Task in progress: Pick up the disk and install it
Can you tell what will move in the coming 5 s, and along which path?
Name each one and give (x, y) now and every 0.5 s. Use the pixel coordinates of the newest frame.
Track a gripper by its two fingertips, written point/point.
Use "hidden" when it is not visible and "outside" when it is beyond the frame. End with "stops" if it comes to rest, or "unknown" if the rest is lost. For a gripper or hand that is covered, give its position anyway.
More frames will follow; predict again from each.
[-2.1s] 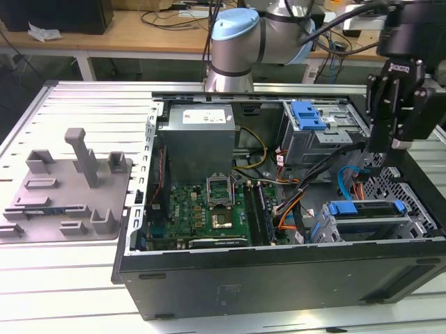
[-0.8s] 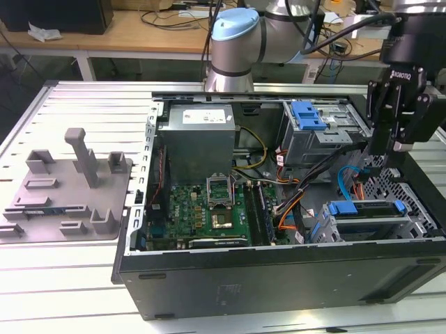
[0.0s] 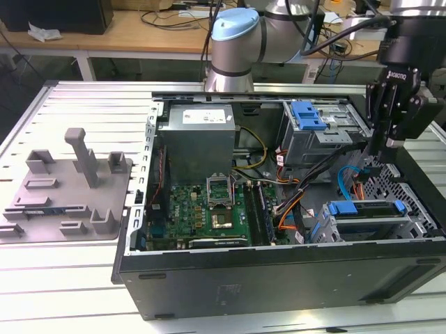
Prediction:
gripper: (378, 153)/(387, 160) (375, 157)/(384, 164) (373, 160)/(382, 167) (371, 164)/(378, 171) stops

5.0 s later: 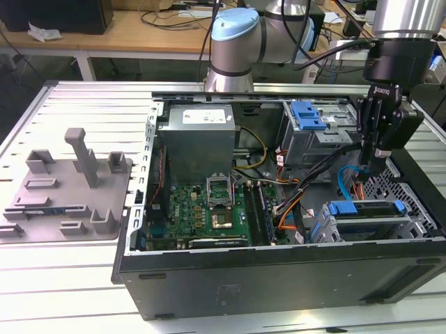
black SATA power connector with orange and red wires: (371, 172) (371, 172) (371, 172) (371, 171) (371, 172) (371, 173) (374, 177) (376, 183) (379, 189) (381, 193) (382, 195)
gripper: (369, 163)/(377, 169) (371, 165)/(376, 169) (371, 165)/(376, 169) (372, 166)/(374, 168) (372, 166)/(374, 168) (373, 167)/(375, 169) (376, 171)/(378, 173) (380, 176)/(382, 178) (383, 181)/(385, 183) (386, 185)/(389, 188) (387, 186)/(389, 189)

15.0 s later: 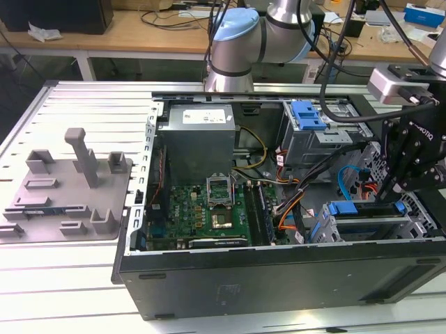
gripper: (388, 193)/(391, 196) (388, 194)/(390, 197) (388, 194)/(390, 197) (387, 194)/(390, 198) (387, 195)/(389, 198) (387, 195)/(389, 199) (387, 196)/(389, 199) (387, 197)/(390, 200) (387, 197)/(390, 201) (387, 199)/(390, 202) (385, 195)/(393, 205)

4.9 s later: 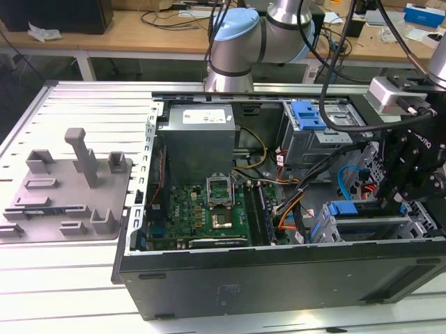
gripper: (386, 196)/(391, 205) (389, 188)/(397, 198) (395, 180)/(403, 190) (395, 180)/(403, 190) (395, 180)/(403, 190) (395, 179)/(403, 190) (394, 176)/(402, 187) (367, 164)/(374, 173) (365, 164)/(371, 173) (365, 166)/(369, 171) (367, 168)/(370, 173)

